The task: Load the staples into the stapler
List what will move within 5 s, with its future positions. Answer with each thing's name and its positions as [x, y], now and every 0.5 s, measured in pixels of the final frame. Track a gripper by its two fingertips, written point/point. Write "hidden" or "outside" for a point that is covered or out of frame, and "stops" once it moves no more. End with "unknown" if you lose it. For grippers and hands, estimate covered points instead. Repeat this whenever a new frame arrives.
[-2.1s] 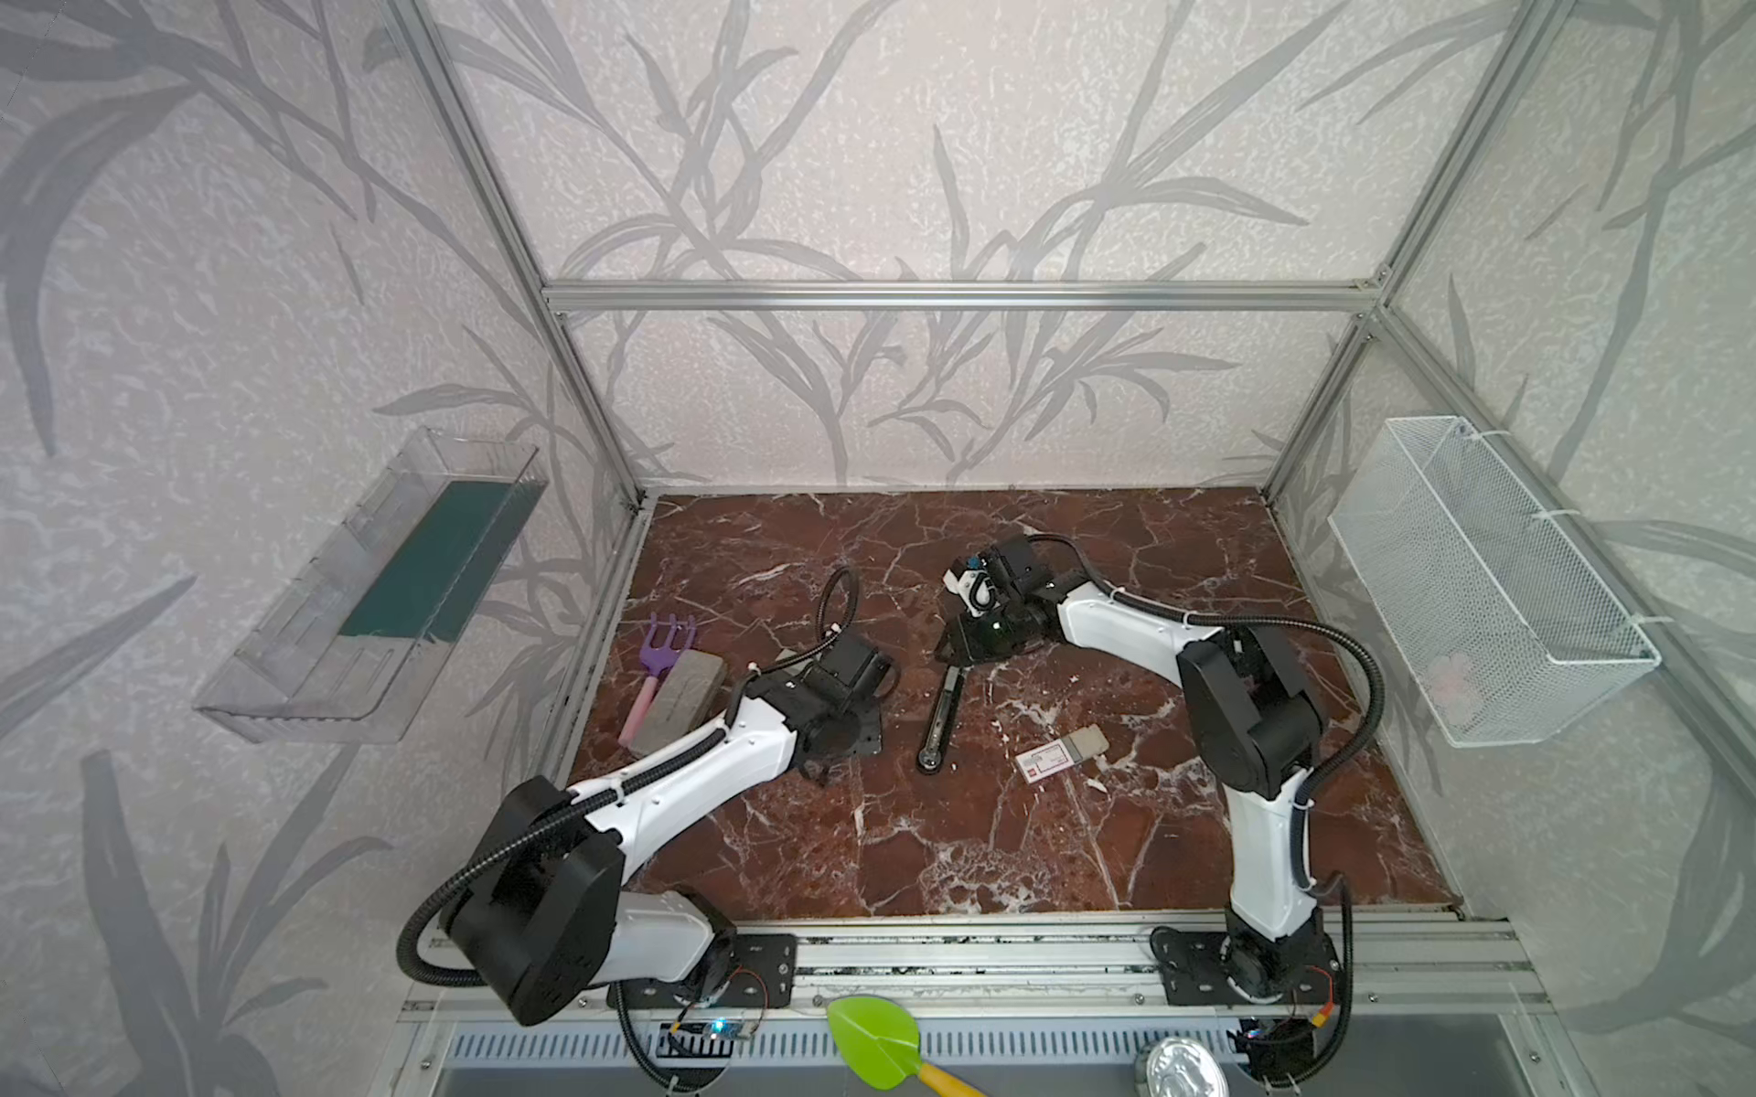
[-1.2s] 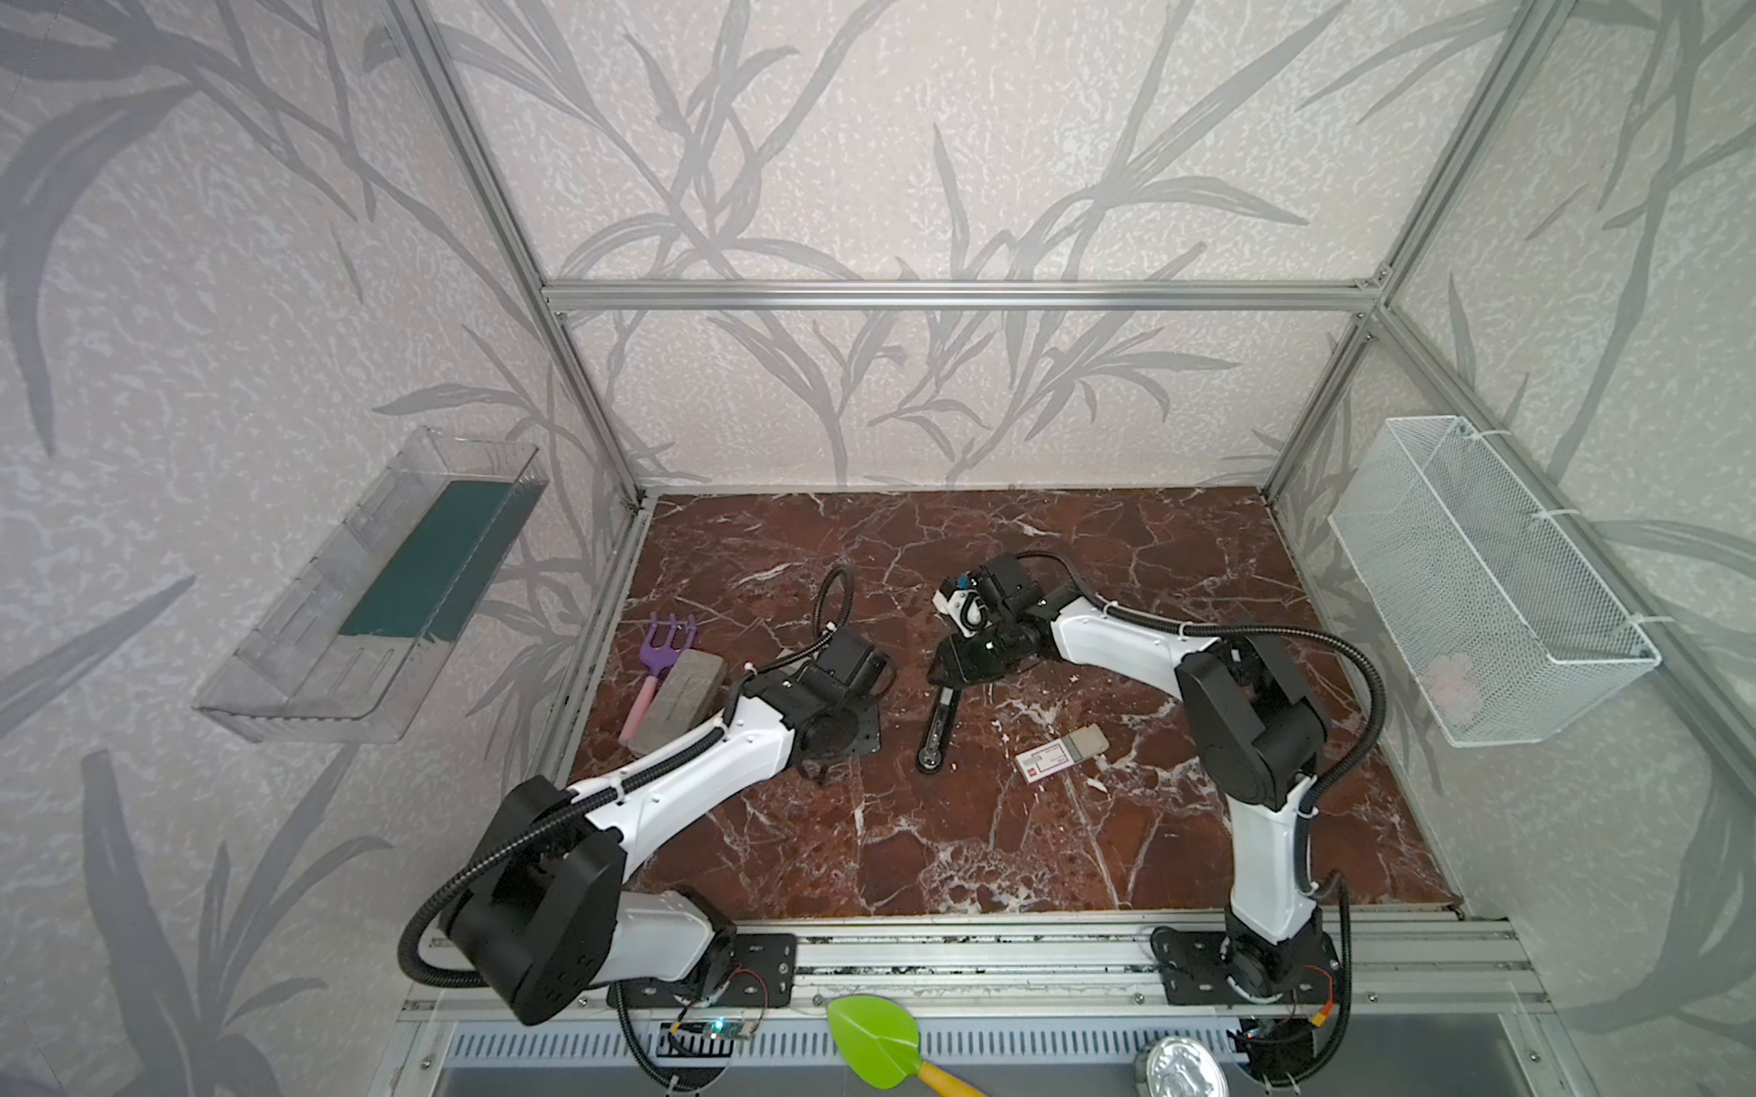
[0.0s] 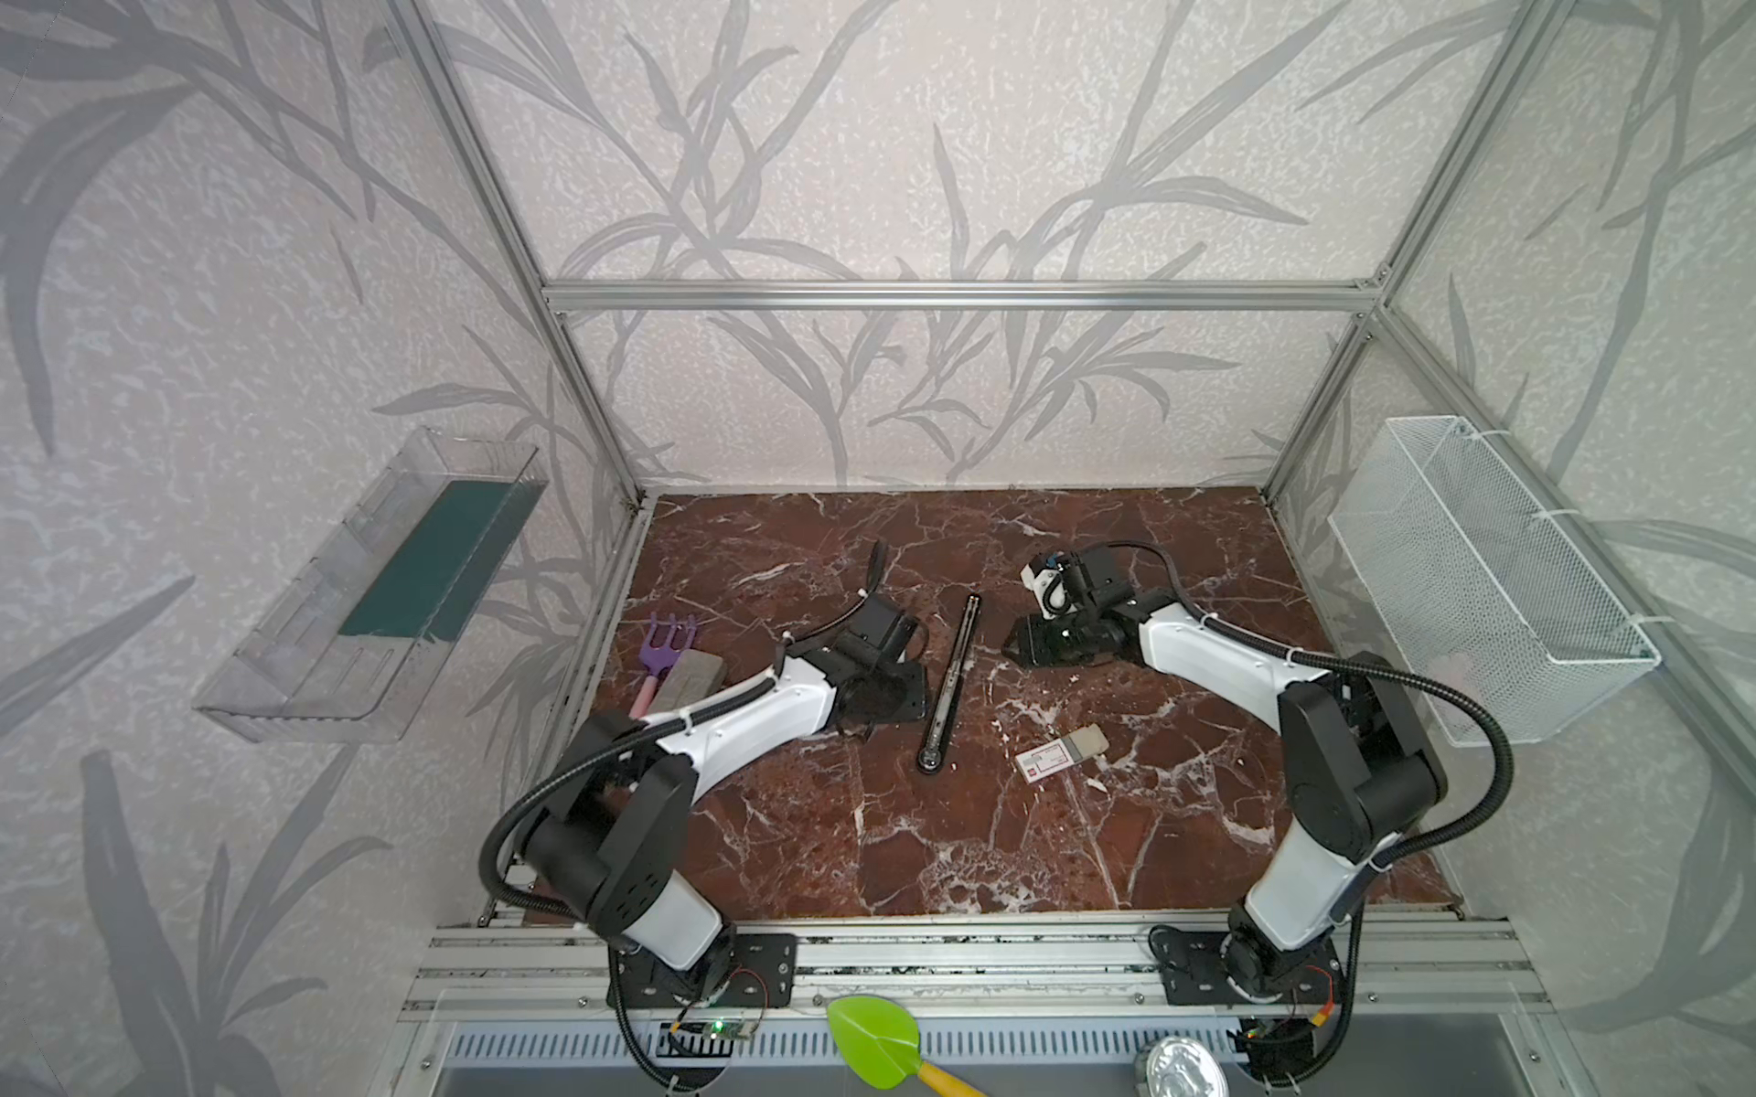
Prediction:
black stapler: [949, 683] [949, 683] [966, 688] [972, 695] stops
left gripper: [925, 694]/[922, 716] [982, 617]/[960, 623] [1013, 620]/[988, 628] [1015, 640]/[992, 653] [1017, 661]/[997, 678] [1019, 670]/[999, 690] [1020, 674]/[1001, 695] [1009, 685]/[989, 707] [997, 678]/[978, 700] stops
right gripper: [1004, 644]/[1013, 658] [1059, 666]/[1067, 680] [1067, 666]/[1076, 680] [1075, 662]/[1084, 676] [1083, 657]/[1091, 671] [1083, 654]/[1091, 667] [1079, 649]/[1088, 662] [1066, 639]/[1072, 653] [1057, 636]/[1062, 650] [1038, 638]/[1049, 658] [1042, 635]/[1053, 656]

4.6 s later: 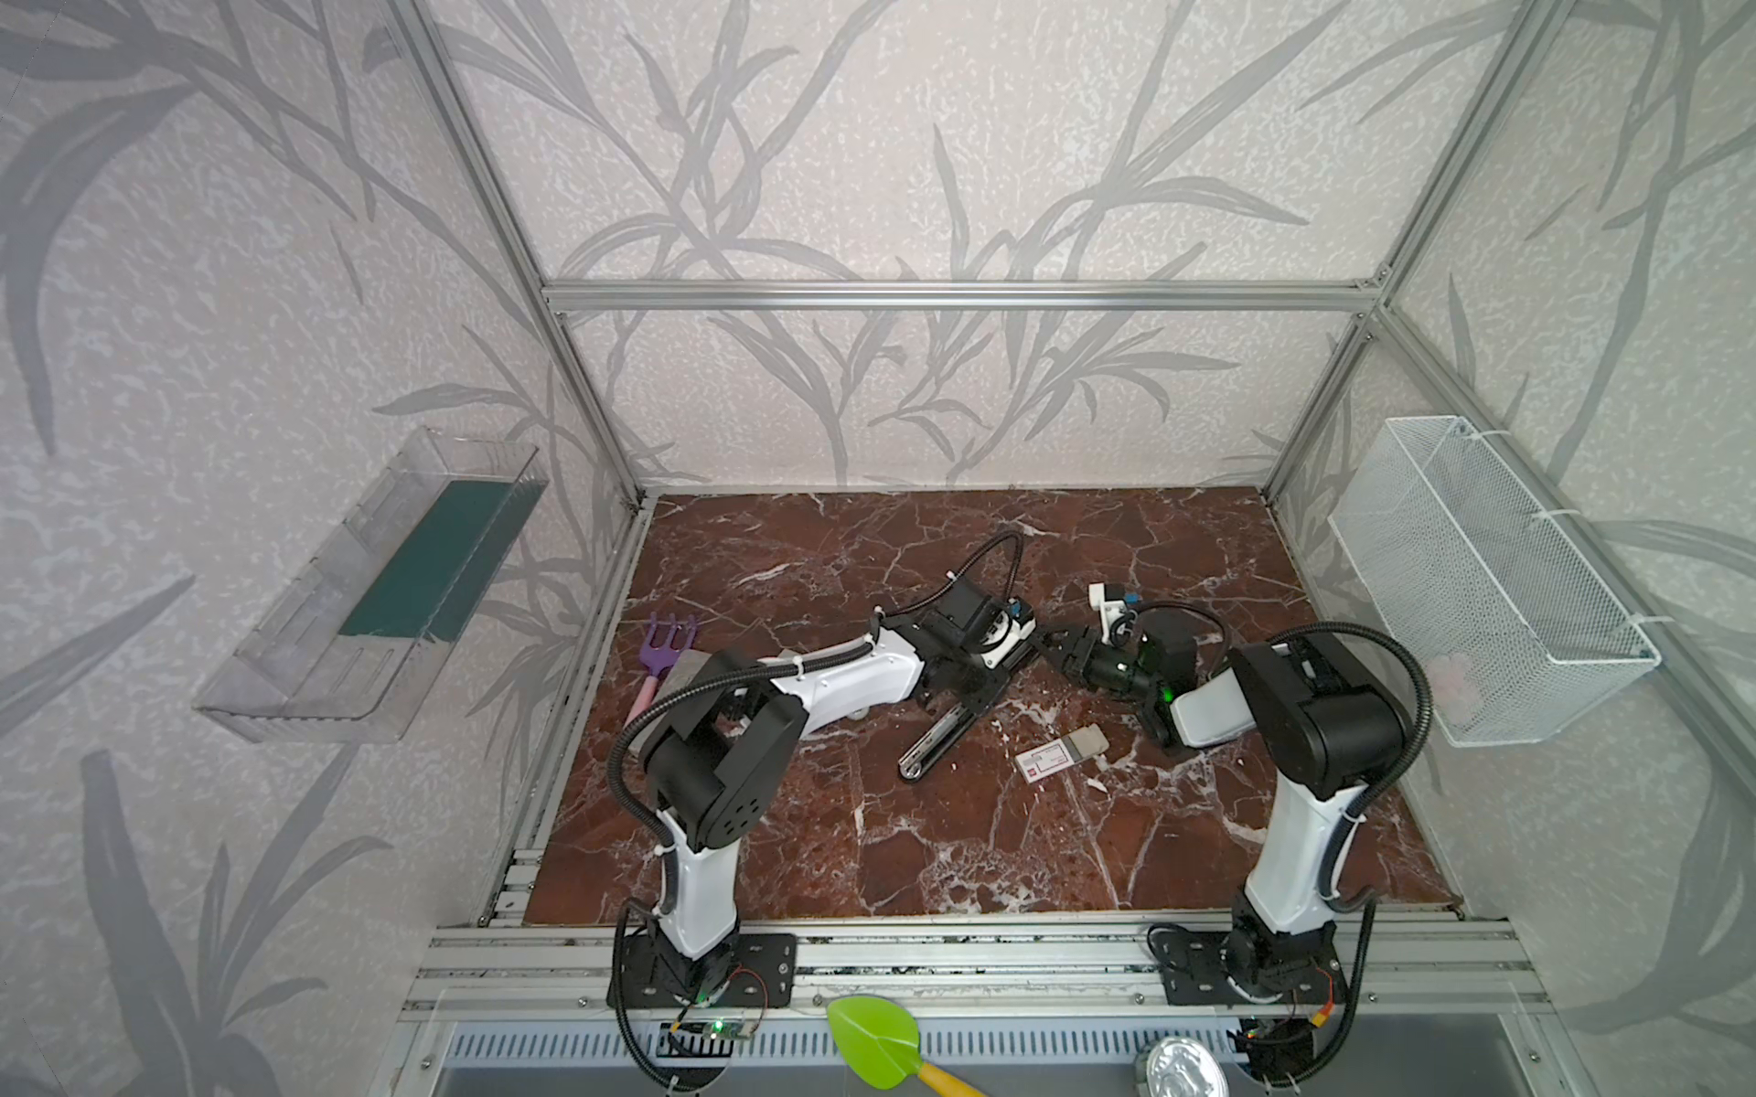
left gripper: [999, 677]/[979, 699] [993, 683]/[973, 705] [975, 703]/[956, 725] [940, 750]/[921, 773] [927, 774]/[908, 799] [927, 779]/[908, 804] [917, 779]/[898, 801] stops
right gripper: [1040, 636]/[1051, 658] [1043, 635]/[1054, 655] [1048, 627]/[1058, 646] [1031, 628]/[1042, 648] [1001, 653]/[1015, 671] [999, 680]/[1015, 694] [962, 711]/[980, 721] [944, 721]/[963, 730] [938, 727]/[957, 733] [946, 723]/[961, 737] [972, 711]/[988, 728]

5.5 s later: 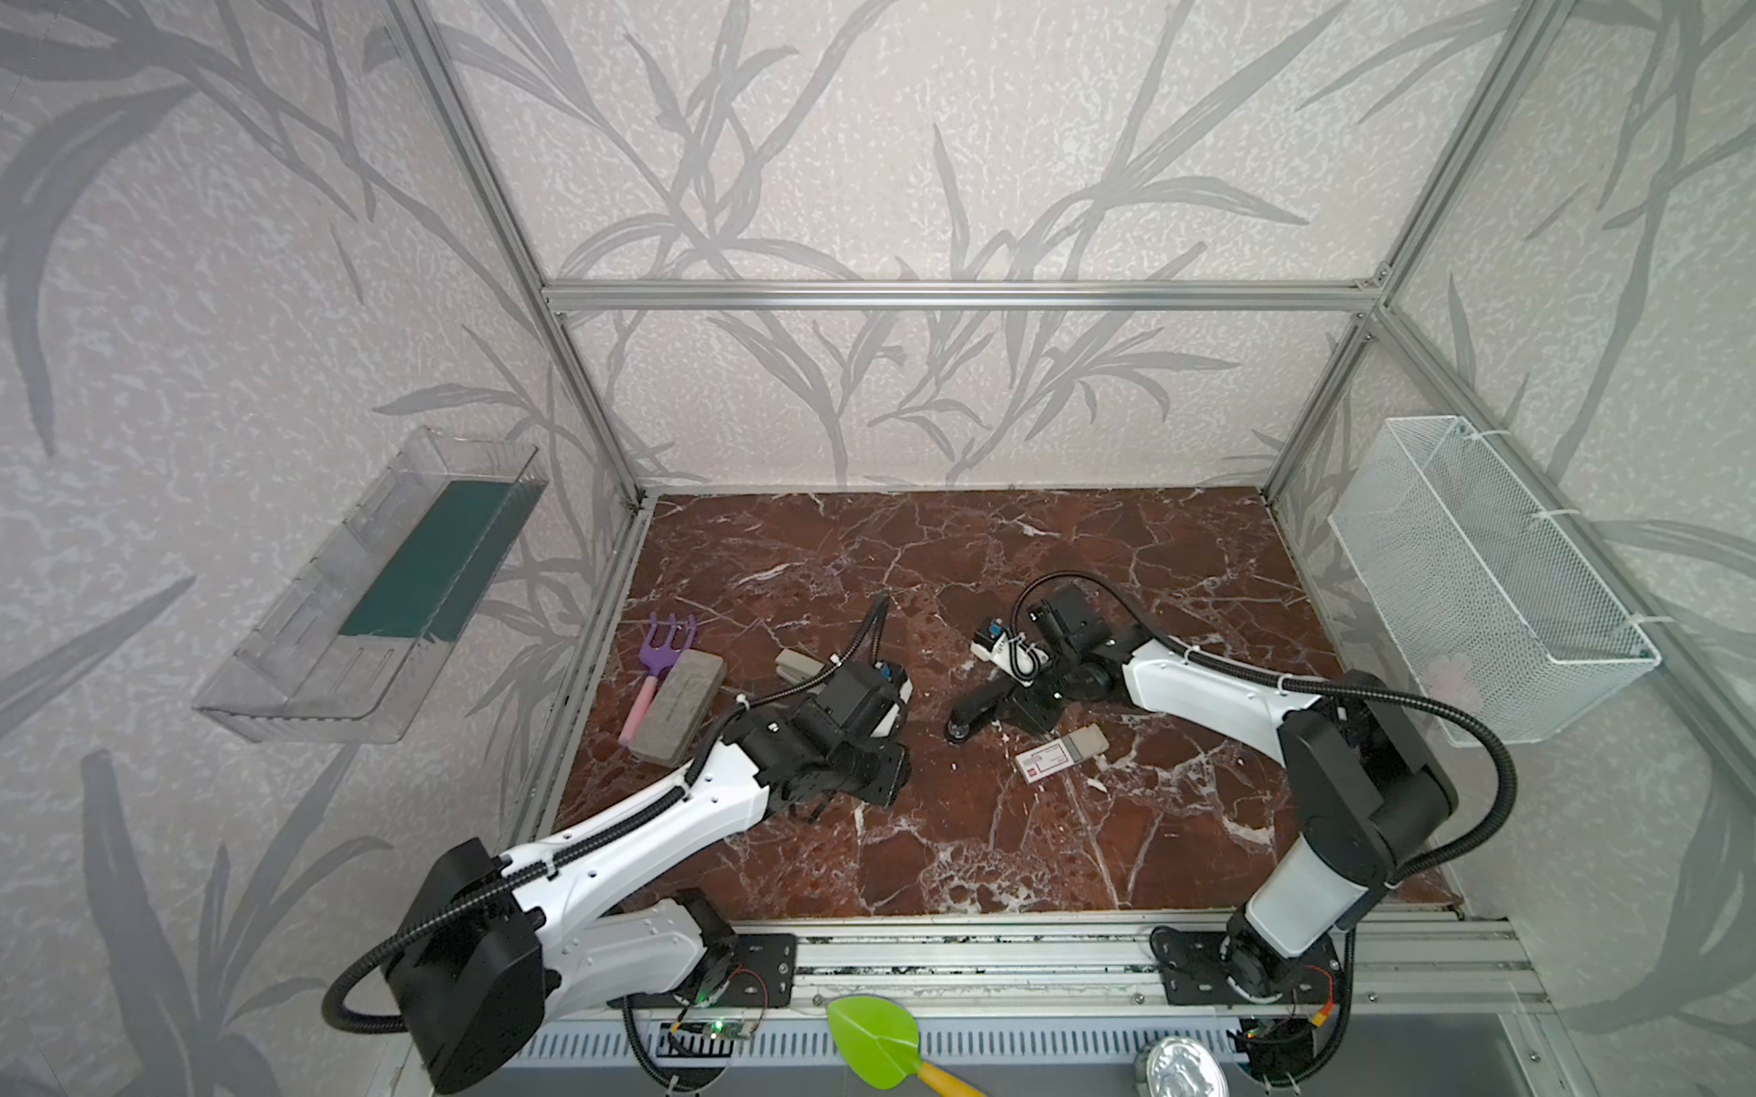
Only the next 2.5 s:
left gripper: [908, 779]/[892, 804] [906, 757]/[893, 784] [881, 679]/[878, 716] [842, 647]/[835, 679] [807, 642]/[791, 663] [772, 637]/[747, 646]
right gripper: [999, 699]/[1018, 716] [993, 688]/[1014, 706] [1047, 658]/[1063, 689] [1083, 649]/[1101, 678] [1100, 654]/[1123, 672] [1118, 659]/[1146, 665]

